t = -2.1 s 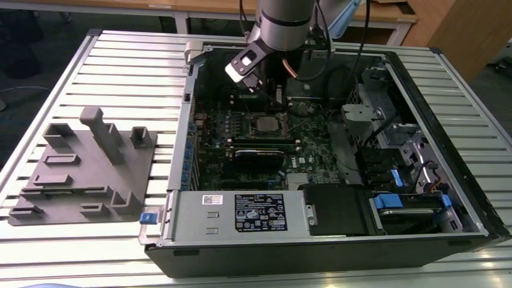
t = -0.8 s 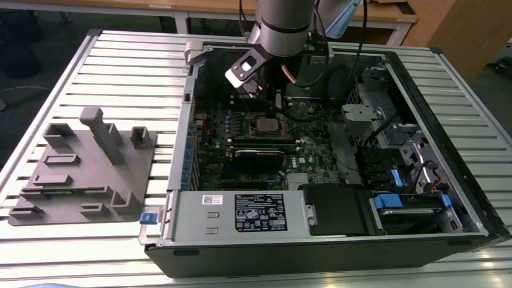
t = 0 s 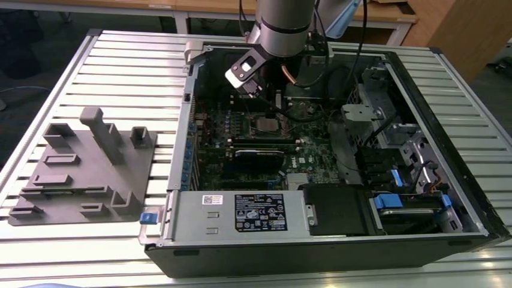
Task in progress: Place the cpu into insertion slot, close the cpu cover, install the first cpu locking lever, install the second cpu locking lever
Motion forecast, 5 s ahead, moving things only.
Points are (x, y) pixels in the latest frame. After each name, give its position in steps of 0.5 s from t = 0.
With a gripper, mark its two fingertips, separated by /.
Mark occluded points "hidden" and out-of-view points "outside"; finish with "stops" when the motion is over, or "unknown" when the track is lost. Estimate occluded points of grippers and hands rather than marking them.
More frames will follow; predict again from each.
gripper: (271, 118)/(271, 118) (271, 118)/(271, 118) (271, 116)/(271, 116) (272, 113)/(272, 112) (272, 109)/(272, 108) (273, 107)/(273, 107) (273, 107)/(273, 107) (275, 107)/(275, 107) stops

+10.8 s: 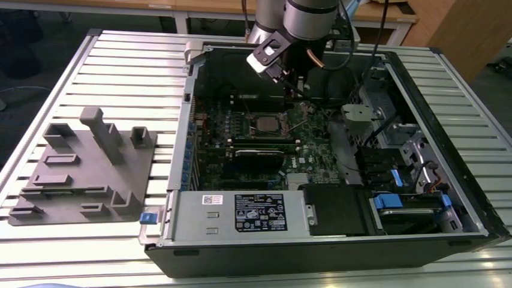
gripper: (288, 108)/(288, 108) (290, 108)/(290, 108) (290, 108)/(290, 108) (291, 108)/(291, 108) (294, 108)/(294, 108) (299, 108)/(299, 108) (303, 108)/(303, 108) (308, 108)/(308, 108) (313, 108)/(313, 108) stops

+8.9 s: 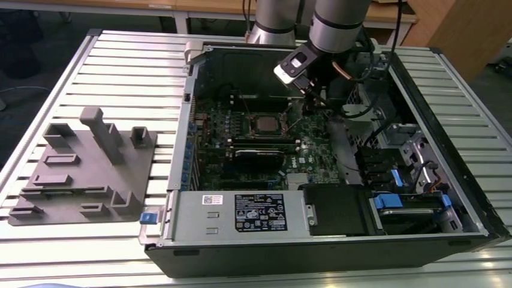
metal cpu locking lever: (294, 122) (293, 121) (291, 120) (288, 119) (285, 119) stops
gripper: (308, 115)/(308, 114) (306, 114)/(306, 114) (302, 114)/(302, 114) (295, 114)/(295, 114) (290, 114)/(290, 114) (289, 114)/(289, 114) stops

